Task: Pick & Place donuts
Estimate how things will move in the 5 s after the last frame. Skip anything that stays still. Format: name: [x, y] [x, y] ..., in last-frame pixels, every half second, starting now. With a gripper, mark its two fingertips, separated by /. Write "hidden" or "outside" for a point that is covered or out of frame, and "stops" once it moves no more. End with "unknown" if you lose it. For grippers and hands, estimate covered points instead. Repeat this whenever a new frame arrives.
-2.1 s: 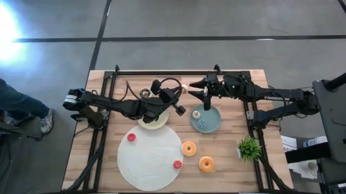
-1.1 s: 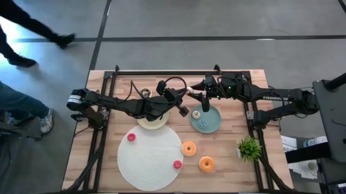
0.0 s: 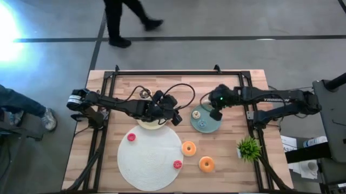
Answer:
small pink donut: [131, 137] [131, 137] [131, 137] [131, 137] [131, 137] [131, 137] hidden hidden hidden hidden [164, 121]
robot's left gripper: [176, 100]/[180, 105] [176, 102]/[180, 107] [174, 103]/[178, 108] [171, 103]/[175, 108] [153, 100]/[158, 104] [142, 117]/[145, 122] [124, 129]/[128, 133] [128, 134]/[132, 138] [129, 136]/[131, 137] [142, 133]/[142, 133] [164, 119]/[164, 119]
robot's right gripper: [209, 103]/[209, 103] [208, 108]/[208, 108] [206, 110]/[207, 108] [204, 116]/[205, 109] [205, 109]/[208, 101] [207, 117]/[209, 110] [206, 117]/[208, 111] [206, 117]/[208, 111] [205, 117]/[208, 111] [202, 118]/[204, 112] [187, 115]/[189, 114]

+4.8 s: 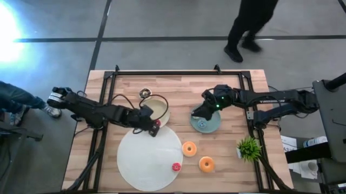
small pink donut: [157, 123] [173, 119] [182, 117] [184, 116] hidden hidden hidden hidden [211, 112] stops
robot's left gripper: [156, 123]/[156, 123] [173, 118]/[173, 118] [183, 116]/[183, 116] [184, 115]/[184, 115] [184, 113]/[186, 115] [176, 114]/[180, 119] [174, 114]/[178, 119] [172, 115]/[177, 119] [170, 136]/[172, 142] [176, 155]/[177, 162] [177, 161]/[179, 167]
robot's right gripper: [192, 115]/[194, 112] [185, 117]/[187, 115] [184, 116]/[186, 114] [185, 117]/[187, 115] [187, 116]/[187, 116] [214, 113]/[214, 113] [212, 116]/[213, 116] [213, 110]/[216, 107] [215, 112]/[217, 109] [217, 124]/[219, 120] [218, 127]/[219, 122]

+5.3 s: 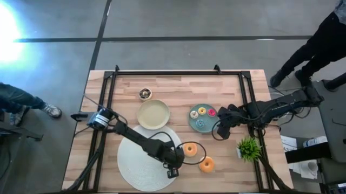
small red donut: hidden hidden hidden [198, 112] [199, 112] [200, 111] [201, 110] [204, 113] [208, 116] [211, 120] [209, 123]
robot's left gripper: [178, 163]/[178, 164] [187, 132]/[187, 132] [197, 116]/[197, 116] [199, 110]/[199, 110] [199, 110]/[199, 110] [200, 109]/[200, 109] [202, 108]/[202, 108] [202, 109]/[202, 109] [201, 107]/[202, 111] [190, 110]/[192, 116] [188, 110]/[190, 116]
robot's right gripper: [217, 126]/[219, 122] [210, 129]/[212, 126] [204, 122]/[206, 120] [202, 115]/[205, 114] [202, 114]/[204, 113] [201, 113]/[203, 112] [201, 110]/[202, 110] [201, 112]/[202, 112] [202, 113]/[202, 113] [211, 121]/[211, 121] [209, 124]/[210, 123]

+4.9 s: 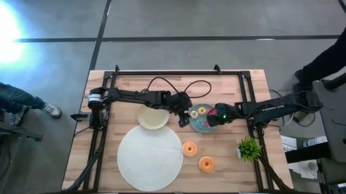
robot's left gripper: [189, 110]/[191, 116] [183, 105]/[185, 111] [179, 101]/[182, 108] [176, 101]/[178, 107] [167, 98]/[170, 104] [153, 92]/[157, 97] [156, 98]/[159, 103] [167, 118]/[168, 124] [183, 143]/[181, 150] [191, 150]/[189, 156] [188, 152]/[187, 156]
robot's right gripper: [208, 123]/[209, 123] [209, 123]/[211, 122] [212, 121]/[216, 120] [219, 118]/[224, 114] [215, 116]/[219, 112] [213, 116]/[217, 113] [211, 121]/[214, 117] [210, 128]/[213, 123] [211, 130]/[213, 124] [213, 130]/[215, 125] [215, 130]/[217, 125]

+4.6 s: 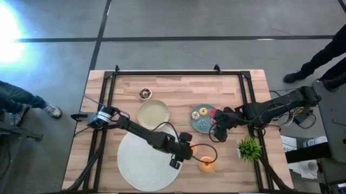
large pink-frosted donut: [189, 149] [190, 149] [191, 143] [181, 131] [165, 114] [156, 114] [157, 114] [158, 113] [158, 108] [159, 118] [161, 112]
robot's left gripper: [191, 151]/[189, 156] [188, 152]/[187, 155] [190, 148]/[190, 148] [180, 134]/[180, 134] [164, 113]/[164, 113] [155, 113]/[155, 113] [155, 112]/[155, 112] [156, 109]/[156, 109] [150, 103]/[152, 105] [136, 91]/[139, 93] [132, 90]/[135, 92]
robot's right gripper: [213, 130]/[216, 125] [214, 130]/[216, 125] [213, 130]/[214, 124] [204, 129]/[203, 122] [181, 116]/[180, 109] [166, 116]/[164, 108] [161, 115]/[159, 105] [159, 114]/[158, 108] [160, 107]/[160, 106] [159, 116]/[159, 115] [161, 113]/[163, 109]

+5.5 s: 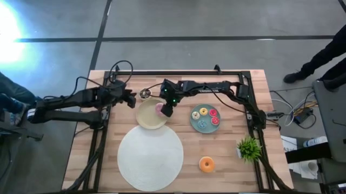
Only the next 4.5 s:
large pink-frosted donut: [162, 110] [158, 111] [156, 113] [158, 115] stops
robot's left gripper: [132, 90]/[136, 93] [133, 91]/[137, 93] [133, 91]/[137, 93] [133, 91]/[137, 94] [133, 92]/[137, 94] [136, 92]/[140, 94] [140, 87]/[143, 89] [141, 91]/[144, 93] [142, 92]/[144, 93] [141, 86]/[141, 86]
robot's right gripper: [163, 112]/[165, 107] [160, 112]/[160, 111] [158, 115]/[158, 115] [159, 115]/[161, 113] [162, 111]/[165, 106] [167, 99]/[171, 93] [171, 96]/[176, 90] [172, 96]/[176, 90] [173, 96]/[177, 91] [174, 97]/[178, 92]

